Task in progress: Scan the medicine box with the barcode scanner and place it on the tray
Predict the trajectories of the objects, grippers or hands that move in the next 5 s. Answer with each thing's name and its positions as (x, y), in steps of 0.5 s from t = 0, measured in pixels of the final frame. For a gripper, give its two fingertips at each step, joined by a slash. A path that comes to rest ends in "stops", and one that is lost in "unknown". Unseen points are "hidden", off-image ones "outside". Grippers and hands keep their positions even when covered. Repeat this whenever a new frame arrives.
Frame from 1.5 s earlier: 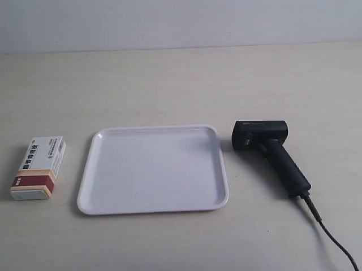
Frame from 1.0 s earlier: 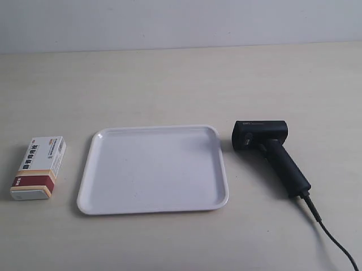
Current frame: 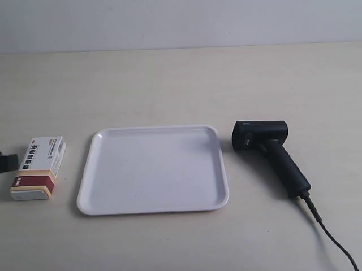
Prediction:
white and red medicine box: (38, 168) (48, 156) (57, 144) (135, 141) (168, 144) (164, 149) (157, 155) (152, 154) (148, 149) (146, 156) (145, 161)
black barcode scanner: (273, 153) (273, 153) (273, 153) (273, 153) (274, 152) (279, 146) (290, 141) (292, 142) (281, 146) (276, 147) (276, 147)
robot's left gripper: outside (18, 165)/(70, 169) (42, 140)/(69, 149) (155, 110)/(166, 141) (163, 133)/(169, 164) (161, 140)/(167, 170) (152, 144)/(157, 173) (154, 146)/(158, 175) (140, 131)/(154, 151) (138, 147)/(154, 175) (77, 51)/(79, 52)
robot's right gripper: outside outside outside (331, 112)/(348, 114) (260, 149)/(302, 142) (257, 147)/(285, 138) (275, 138)/(302, 121) (277, 143)/(304, 125) (261, 150)/(290, 142) (257, 147)/(286, 140) outside

